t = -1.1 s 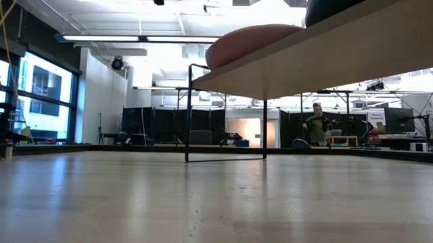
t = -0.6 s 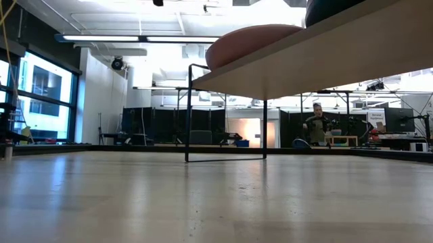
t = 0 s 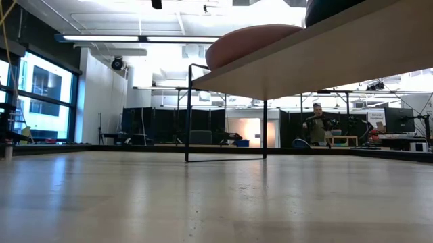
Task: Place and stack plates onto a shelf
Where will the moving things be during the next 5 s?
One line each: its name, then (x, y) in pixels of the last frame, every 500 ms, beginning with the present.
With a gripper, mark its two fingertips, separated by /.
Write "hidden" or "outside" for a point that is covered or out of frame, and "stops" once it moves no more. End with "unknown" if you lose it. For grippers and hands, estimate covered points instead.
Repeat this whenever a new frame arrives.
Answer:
robot's left gripper: outside outside outside outside outside outside (122, 8)/(122, 8) (120, 26)/(120, 26) (119, 67)/(119, 67) (111, 101)/(111, 101) (111, 98)/(111, 98)
robot's right gripper: (354, 26)/(354, 26) (350, 38)/(350, 38) (354, 63)/(354, 63) stops

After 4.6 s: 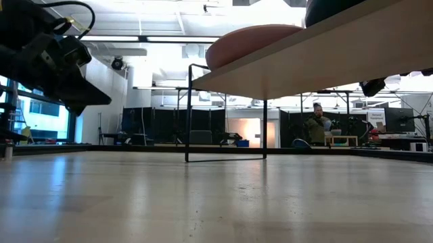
robot's left gripper: (111, 101)/(111, 101) (112, 85)/(112, 85) (112, 40)/(112, 40) (113, 47)/(113, 47) stops

